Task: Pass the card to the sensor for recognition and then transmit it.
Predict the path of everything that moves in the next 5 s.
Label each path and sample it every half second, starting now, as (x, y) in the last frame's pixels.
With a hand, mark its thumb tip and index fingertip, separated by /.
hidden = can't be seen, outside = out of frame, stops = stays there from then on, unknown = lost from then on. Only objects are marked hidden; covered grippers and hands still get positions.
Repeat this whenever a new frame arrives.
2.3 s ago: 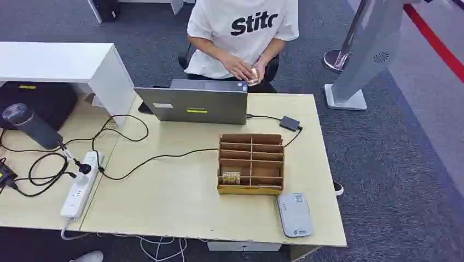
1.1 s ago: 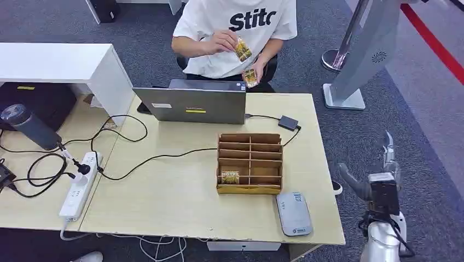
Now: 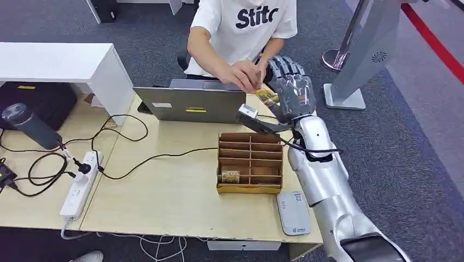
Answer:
gold card: (266, 95) (264, 85) (287, 114) (306, 152) (308, 182) (295, 166) (279, 126) (263, 85) (255, 74) (249, 69) (244, 64)
robot hand: (270, 103)/(270, 61) (269, 88)/(269, 80) (290, 117)/(291, 108) (308, 154)/(310, 145) (308, 183)/(310, 175) (294, 167)/(295, 159) (278, 129)/(277, 119) (261, 90)/(259, 80) (246, 99)/(239, 77) (233, 120)/(220, 83) (219, 140)/(200, 90)
human hand on the left: (254, 87)/(260, 85) (254, 85)/(260, 80) (250, 73)/(253, 78) (248, 68)/(250, 76) (247, 67)/(249, 76) (247, 71)/(250, 76) (249, 77)/(251, 77) (251, 83)/(253, 78) (249, 78)/(251, 75) (246, 69)/(247, 71) (243, 60)/(244, 67)
human hand on the right: (259, 69)/(260, 80) (260, 68)/(259, 80) (251, 68)/(252, 80) (249, 68)/(249, 80) (249, 69)/(248, 82) (251, 68)/(250, 80) (254, 65)/(252, 77) (257, 61)/(254, 74) (254, 62)/(251, 73) (250, 63)/(246, 73) (246, 64)/(241, 72)

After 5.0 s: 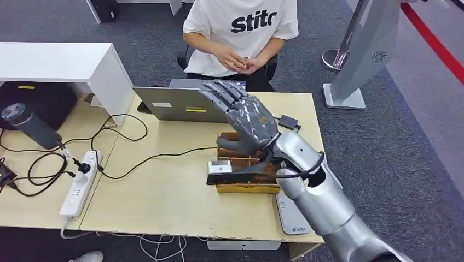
gold hotel key card: hidden hidden hidden hidden hidden hidden hidden hidden (269, 180) (270, 169) (261, 140)
robot hand: (219, 140)/(200, 90) (260, 201)/(265, 149) (261, 200)/(264, 151) (262, 198)/(263, 153) (264, 197)/(262, 155) (266, 199)/(263, 157) (267, 199)/(263, 158) (272, 191)/(269, 168) (276, 183)/(274, 173) (278, 171)/(276, 162) (268, 144)/(266, 135)
human hand on the left: (243, 60)/(244, 67) (246, 62)/(249, 71) (236, 67)/(236, 77) (227, 72)/(223, 83) (219, 77)/(214, 88) (224, 67)/(223, 74) (242, 62)/(246, 73) (246, 62)/(250, 74) (246, 62)/(250, 74) (244, 60)/(246, 71) (235, 62)/(233, 72)
human hand on the right: (246, 64)/(241, 72) (246, 63)/(243, 76) (246, 64)/(242, 76) (246, 65)/(242, 77) (246, 66)/(241, 77) (246, 67)/(242, 78) (247, 67)/(245, 79) stops

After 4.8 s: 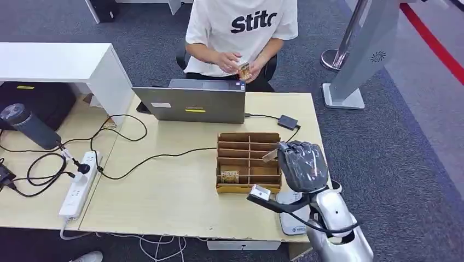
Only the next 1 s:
gold hotel key card: (272, 155) (245, 118) (218, 82)
robot hand: (280, 157)/(279, 148) (249, 124)/(246, 117) (218, 92)/(214, 86)
human hand on the left: (240, 57)/(239, 67) (228, 68)/(224, 78) (216, 79)/(209, 89)
human hand on the right: (249, 67)/(246, 80) (248, 69)/(251, 81) (248, 70)/(256, 81)

